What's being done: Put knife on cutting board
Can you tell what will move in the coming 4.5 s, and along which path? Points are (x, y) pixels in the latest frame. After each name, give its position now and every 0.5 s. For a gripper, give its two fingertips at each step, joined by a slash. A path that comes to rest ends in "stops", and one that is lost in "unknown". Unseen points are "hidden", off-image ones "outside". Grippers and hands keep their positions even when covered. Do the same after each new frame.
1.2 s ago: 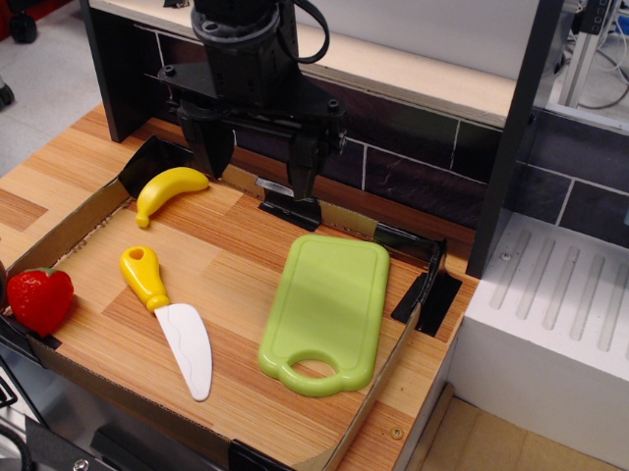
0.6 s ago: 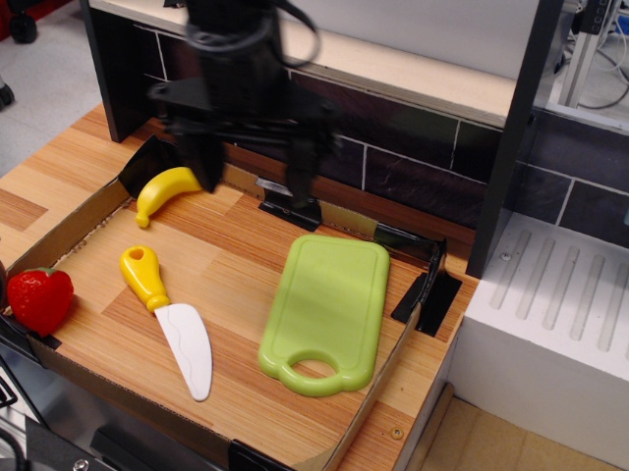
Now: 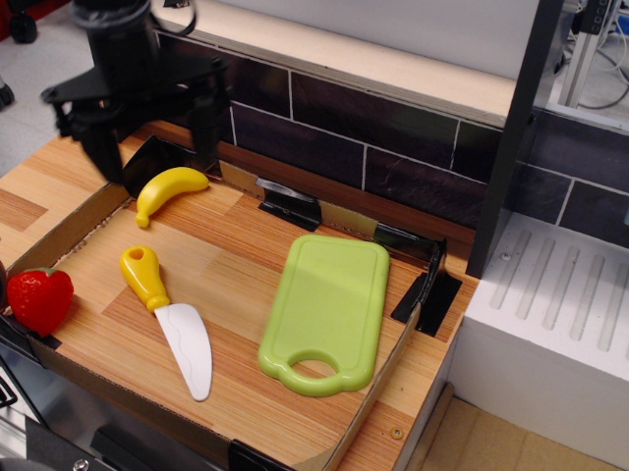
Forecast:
toy knife with yellow handle and white blade: (169, 321) (169, 321) (169, 321) (169, 321) (175, 322) (186, 312) (224, 271) (263, 282) (297, 291) (317, 295)
black robot gripper: (115, 184)/(207, 168) (84, 225)/(173, 202) (94, 272)/(178, 246) (108, 302)/(188, 277) (133, 297)/(191, 281) (149, 284)/(200, 274) (181, 242)/(236, 235) (232, 247)/(284, 249) (273, 253)/(323, 260) (295, 259)/(343, 265)

